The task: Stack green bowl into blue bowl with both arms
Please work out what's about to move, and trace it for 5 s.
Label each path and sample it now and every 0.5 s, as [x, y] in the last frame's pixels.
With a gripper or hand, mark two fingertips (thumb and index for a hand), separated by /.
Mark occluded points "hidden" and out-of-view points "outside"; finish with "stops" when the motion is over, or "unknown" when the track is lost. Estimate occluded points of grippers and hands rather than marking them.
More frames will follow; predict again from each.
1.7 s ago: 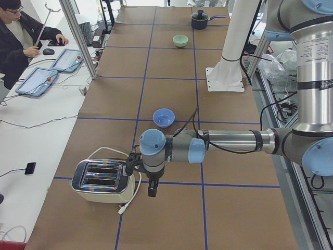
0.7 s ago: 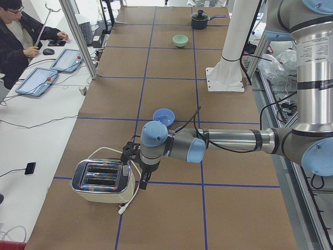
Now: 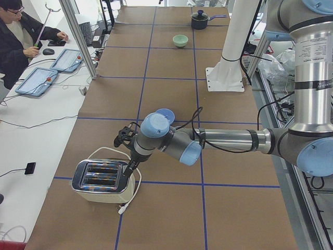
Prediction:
blue bowl: [164, 118] [164, 118] [164, 118] [164, 118] [164, 118] [164, 115] [161, 100] [159, 86] [162, 79] [166, 74] [166, 74]
robot's left gripper: [127, 173]/[138, 157] [124, 159]/[136, 145] [141, 145]/[147, 131] [153, 137]/[157, 124] [157, 133]/[161, 121] [159, 127]/[160, 125] [161, 118]/[161, 118] [157, 97]/[157, 96] [161, 82]/[161, 82] [164, 81]/[164, 80] [164, 81]/[164, 80]
robot's right gripper: [159, 4]/outside [158, 7]/[155, 2] [158, 11]/[155, 6] stops

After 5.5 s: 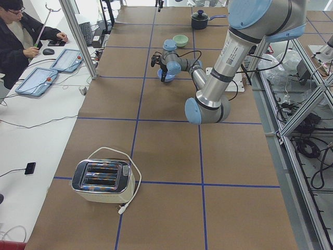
green bowl: [180, 41] [180, 41] [180, 41] [180, 41] [181, 41] [181, 41] [179, 40] [174, 39] [169, 41] [169, 53] [168, 65]
robot's left gripper: [163, 81]/[164, 76] [155, 85]/[159, 76] [138, 106]/[145, 96] [124, 143]/[135, 129] [135, 174]/[144, 155] [144, 184]/[152, 164] [145, 185]/[153, 165] [147, 185]/[154, 165] [151, 186]/[154, 165] stops
robot's right gripper: [158, 12]/[155, 7] [158, 16]/[156, 12] [162, 23]/[161, 20] [171, 31]/[170, 26] [177, 35]/[175, 30] [179, 37]/[178, 34] [179, 37]/[179, 37] [175, 37]/[175, 36] [164, 34]/[164, 34] [163, 44]/[163, 43] [166, 61]/[166, 61]

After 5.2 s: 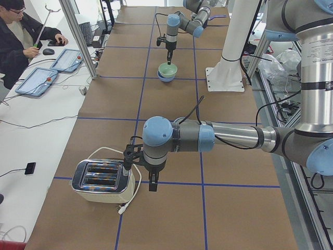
hand on the left: [38, 48]/[39, 52] [38, 48]/[39, 52] [38, 48]/[39, 52] [38, 48]/[39, 52] [38, 48]/[39, 52] [38, 48]/[39, 52] [38, 48]/[39, 52] [38, 48]/[39, 52] [38, 48]/[39, 52] [35, 46]/[36, 50] [31, 44]/[32, 48]
robot's left gripper: [152, 187]/[154, 166] [153, 187]/[154, 166] [153, 187]/[155, 166] [153, 187]/[154, 166] [153, 187]/[154, 166] [153, 187]/[155, 167] [153, 188]/[155, 167] [153, 185]/[155, 165] [153, 182]/[154, 162] [157, 181]/[157, 161] [158, 182]/[158, 162]
robot's right gripper: [168, 64]/[168, 64] [169, 66]/[169, 66] [167, 66]/[167, 65] [167, 66]/[167, 66] [166, 67]/[166, 67] [166, 67]/[167, 67] [163, 65]/[163, 61] [149, 47]/[150, 42] [145, 26]/[144, 21] [152, 6]/[150, 1] [164, 2]/outside

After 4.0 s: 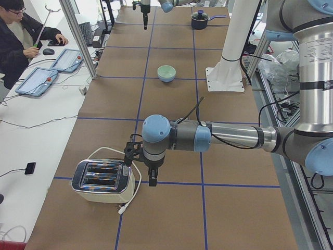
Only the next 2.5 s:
hand on the left: [38, 48]/[39, 52] [35, 46]/[36, 50] [31, 44]/[32, 48] [30, 45]/[31, 48] [34, 49]/[36, 53] [33, 49]/[34, 53]
robot's right gripper: [145, 25]/[144, 20] [152, 6]/[151, 1] [164, 2]/outside [166, 2]/outside stops

